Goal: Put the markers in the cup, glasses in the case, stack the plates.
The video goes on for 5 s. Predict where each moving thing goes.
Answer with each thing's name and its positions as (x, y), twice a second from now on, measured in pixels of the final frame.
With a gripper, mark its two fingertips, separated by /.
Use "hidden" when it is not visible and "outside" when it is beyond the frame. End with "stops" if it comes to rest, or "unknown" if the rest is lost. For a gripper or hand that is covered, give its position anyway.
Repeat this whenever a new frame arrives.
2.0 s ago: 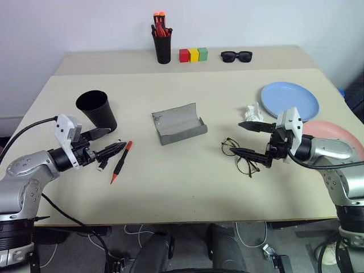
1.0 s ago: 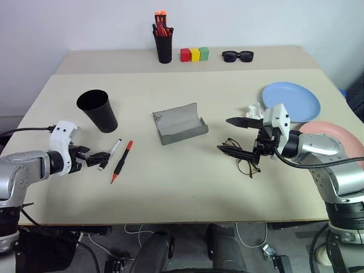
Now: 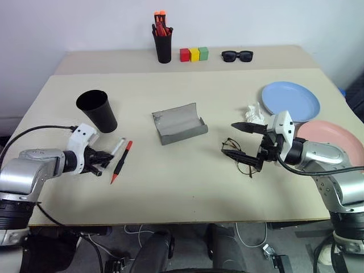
white marker: (114, 152) (77, 75) (74, 66) (101, 108) hidden hidden hidden hidden hidden hidden hidden
red and black marker: (121, 162) (121, 162) (121, 162) (121, 162) (121, 162) (116, 152) (90, 99) (65, 47) (77, 77) (101, 110) (98, 111)
pink plate: (333, 147) (333, 147) (333, 147) (333, 147) (333, 147) (332, 147) (330, 146) (328, 146) (328, 146) (328, 146) (325, 144)
left gripper: (109, 154)/(114, 157) (75, 80)/(81, 81) (67, 64)/(77, 65) (81, 83)/(105, 87) (114, 115)/(136, 125) (111, 142)/(127, 145) (86, 91)/(97, 93) (60, 40)/(67, 40) (73, 72)/(79, 71) (77, 68)/(106, 73) (172, 118)/(184, 134)
right gripper: (231, 125)/(221, 150) (232, 118)/(221, 142) (231, 113)/(220, 137) (229, 112)/(219, 136) (227, 111)/(217, 135) (227, 111)/(217, 136) (227, 111)/(216, 135) (227, 111)/(216, 134) (226, 109)/(216, 134) (227, 109)/(216, 134) (234, 110)/(222, 133)

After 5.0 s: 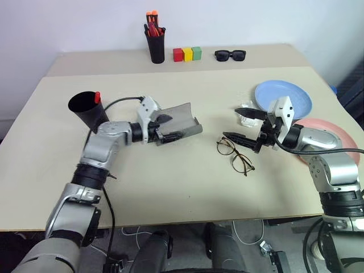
grey glasses case: (174, 125) (177, 129) (176, 137) (176, 147) stops
round-framed eyeglasses: (235, 155) (235, 155) (235, 155) (235, 155) (235, 155) (235, 155) (238, 155) (216, 135) (184, 137) (178, 145) (178, 151)
left gripper: (172, 118)/(184, 134) (183, 136)/(189, 143) (180, 146)/(184, 152) (177, 151)/(178, 160) (167, 136)/(170, 156) (166, 135)/(171, 159) (165, 135)/(172, 158) (146, 139)/(154, 160) (144, 142)/(152, 163) (143, 142)/(152, 163) (147, 124)/(154, 138)
right gripper: (234, 110)/(222, 133) (240, 113)/(227, 135) (239, 119)/(227, 140) (241, 126)/(230, 145) (242, 138)/(234, 153) (242, 144)/(235, 154) (239, 151)/(237, 155) (214, 132)/(212, 135) (184, 134)/(182, 138) (177, 143)/(175, 147) (191, 132)/(185, 145)

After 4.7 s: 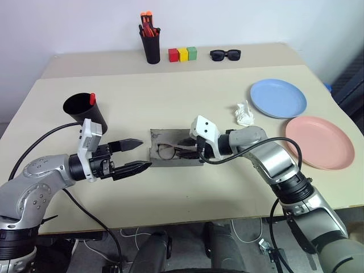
grey glasses case: (176, 148) (178, 148) (177, 149) (176, 154) (178, 163) stops
pink plate: (320, 142) (322, 143) (322, 143) (320, 142) (320, 142) (320, 142) (326, 142) (326, 118) (298, 86) (277, 94) (277, 95)
left gripper: (144, 142)/(152, 163) (149, 112)/(154, 121) (156, 105)/(160, 108) (165, 132)/(170, 137) (164, 133)/(171, 141) (161, 112)/(169, 129) (162, 119)/(167, 139) (163, 119)/(168, 138) (160, 119)/(167, 138) (156, 120)/(165, 139) (155, 117)/(164, 136)
right gripper: (177, 143)/(175, 154) (200, 124)/(192, 140) (214, 113)/(202, 131) (216, 111)/(202, 130) (234, 105)/(217, 122) (274, 116)/(255, 128) (299, 142)/(289, 152) (297, 121)/(297, 127) (275, 93)/(272, 99) (254, 101)/(245, 109) (246, 108)/(232, 119)

